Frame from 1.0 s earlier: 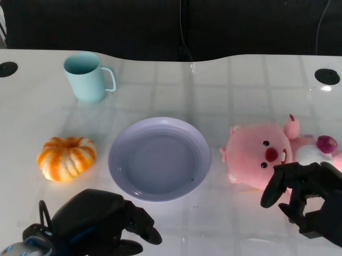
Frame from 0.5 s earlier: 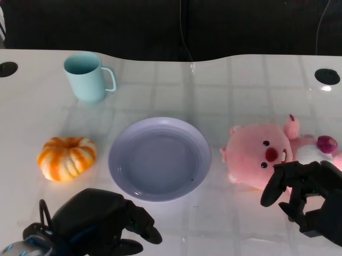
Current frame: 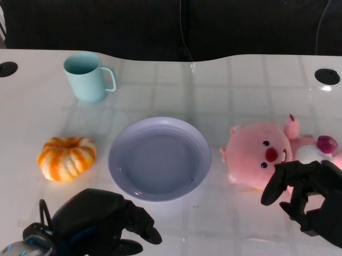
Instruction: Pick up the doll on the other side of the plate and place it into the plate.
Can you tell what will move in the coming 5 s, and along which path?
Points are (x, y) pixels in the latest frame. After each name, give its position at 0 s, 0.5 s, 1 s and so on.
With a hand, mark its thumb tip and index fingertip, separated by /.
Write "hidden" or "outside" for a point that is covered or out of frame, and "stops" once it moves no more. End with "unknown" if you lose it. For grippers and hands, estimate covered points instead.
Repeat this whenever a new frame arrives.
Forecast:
pink plush doll: (280, 157) (280, 157) (280, 157) (280, 157) (280, 156) (279, 150) (270, 147) (267, 147) (268, 117) (202, 117) (166, 128)
hand on the left: (142, 249)/(160, 242) (141, 249)/(160, 243) (141, 249)/(160, 243) (142, 249)/(160, 242) (144, 247)/(162, 241) (146, 251)/(164, 245) (145, 255)/(167, 255) (142, 255)/(163, 255) (143, 255)/(163, 255) (154, 255)/(175, 255) (162, 255)/(182, 255)
hand on the right: (281, 203)/(264, 204) (277, 190)/(258, 164) (286, 187)/(279, 131) (296, 183)/(296, 123) (297, 179)/(301, 134) (294, 169)/(298, 133) (285, 161)/(287, 132) (283, 156)/(287, 132) (287, 140)/(286, 105) (225, 137)/(220, 100) (194, 141)/(185, 107)

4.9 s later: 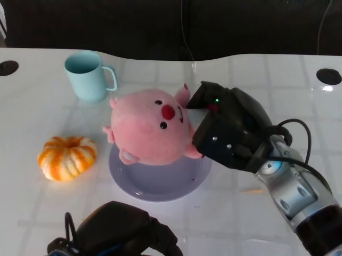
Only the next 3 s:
pink plush doll: (168, 125) (158, 136) (153, 143) stops
hand on the left: (161, 255)/(182, 255) (162, 255)/(183, 255) (162, 255)/(182, 255) (157, 255)/(176, 252) (152, 254)/(170, 249) (145, 254)/(163, 248) (144, 254)/(162, 249)
hand on the right: (196, 140)/(187, 107) (188, 144)/(178, 109) (194, 150)/(182, 116) (232, 171)/(215, 147) (269, 191)/(249, 178) (274, 202)/(255, 202) (278, 206)/(264, 212)

